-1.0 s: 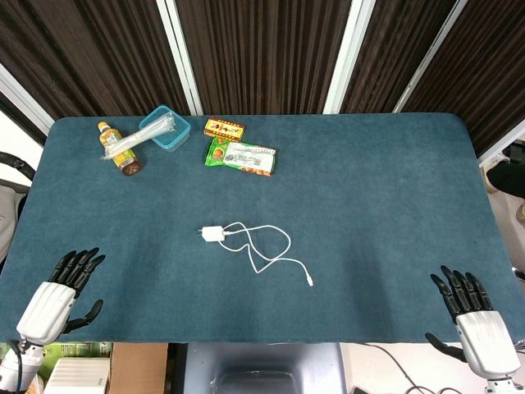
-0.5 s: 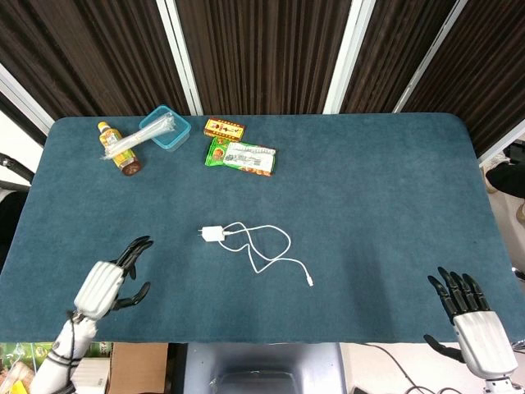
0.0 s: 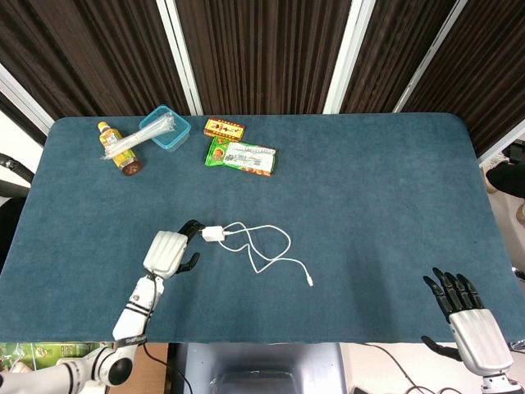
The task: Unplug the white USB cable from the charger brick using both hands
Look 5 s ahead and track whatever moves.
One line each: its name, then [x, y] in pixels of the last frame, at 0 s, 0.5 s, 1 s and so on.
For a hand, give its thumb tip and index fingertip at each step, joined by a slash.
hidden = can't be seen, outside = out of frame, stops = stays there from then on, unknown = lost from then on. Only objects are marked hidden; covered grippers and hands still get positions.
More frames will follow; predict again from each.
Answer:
white charger brick: [212, 234] [212, 234] [214, 235] [215, 236] [218, 240] [214, 251] [209, 261] [213, 266] [215, 269] stops
white USB cable: [262, 249] [262, 249] [262, 249] [263, 249] [263, 249] [260, 254] [257, 257] stops
left robot hand: [198, 254]/[203, 227] [209, 244]/[215, 219] [213, 244]/[215, 223] [217, 244]/[218, 226] [221, 248]/[220, 230] [216, 259]/[217, 240] [211, 269]/[213, 249] [215, 274]/[217, 254] [218, 277]/[220, 257] stops
right robot hand: [422, 338]/[424, 277] [424, 336]/[427, 276] [426, 335]/[429, 274] [424, 335]/[427, 274] [395, 332]/[392, 276] [309, 306]/[301, 270] [259, 273]/[254, 249] [239, 273]/[236, 253] [235, 273]/[233, 258] [232, 273]/[232, 261] [230, 273]/[231, 262]

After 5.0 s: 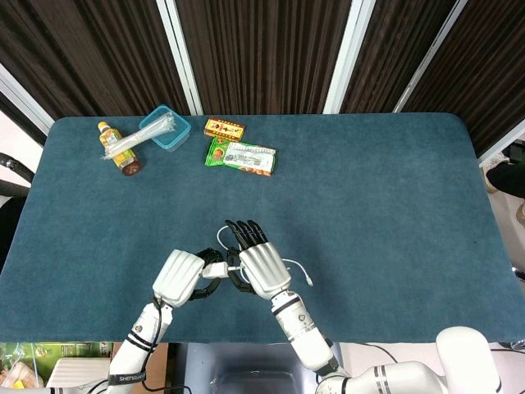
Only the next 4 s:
white charger brick: [215, 270] [216, 269] [218, 268] [213, 261] [199, 248] [194, 247] [191, 242] [196, 235] [196, 235]
white USB cable: [258, 260] [258, 260] [258, 259] [260, 257] [266, 254] [272, 254] stops
left robot hand: [219, 278]/[221, 259] [219, 277]/[221, 258] [219, 276]/[221, 256] [214, 269]/[217, 249] [200, 256]/[201, 237] [194, 254]/[195, 236] [181, 253]/[188, 225] [136, 279]/[143, 238] [75, 345]/[84, 301]
right robot hand: [230, 273]/[231, 262] [231, 272]/[231, 262] [235, 270]/[235, 259] [245, 264]/[246, 253] [280, 253]/[281, 241] [303, 249]/[303, 237] [314, 251]/[308, 212] [351, 281]/[345, 228] [414, 327]/[416, 268]

